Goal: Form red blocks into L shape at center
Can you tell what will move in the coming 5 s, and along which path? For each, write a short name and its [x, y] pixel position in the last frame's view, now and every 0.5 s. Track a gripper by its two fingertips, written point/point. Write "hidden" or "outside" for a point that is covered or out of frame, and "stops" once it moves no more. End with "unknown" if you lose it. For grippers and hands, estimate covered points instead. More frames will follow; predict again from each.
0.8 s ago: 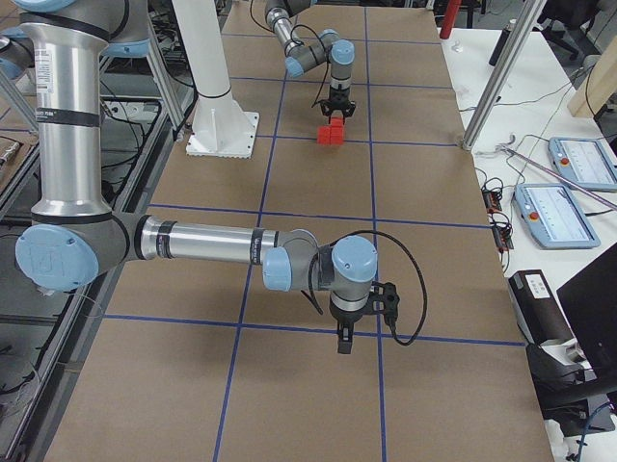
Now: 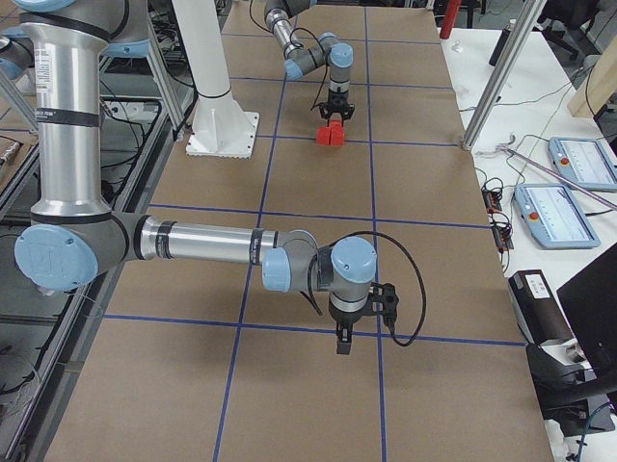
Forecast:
robot's left gripper: [341, 128]/[329, 128] [341, 128]/[329, 128] [341, 129]/[325, 129] [343, 128]/[322, 129] [355, 118]/[334, 119] [375, 91]/[355, 95] [379, 40]/[367, 47] outside/[356, 8] outside stops

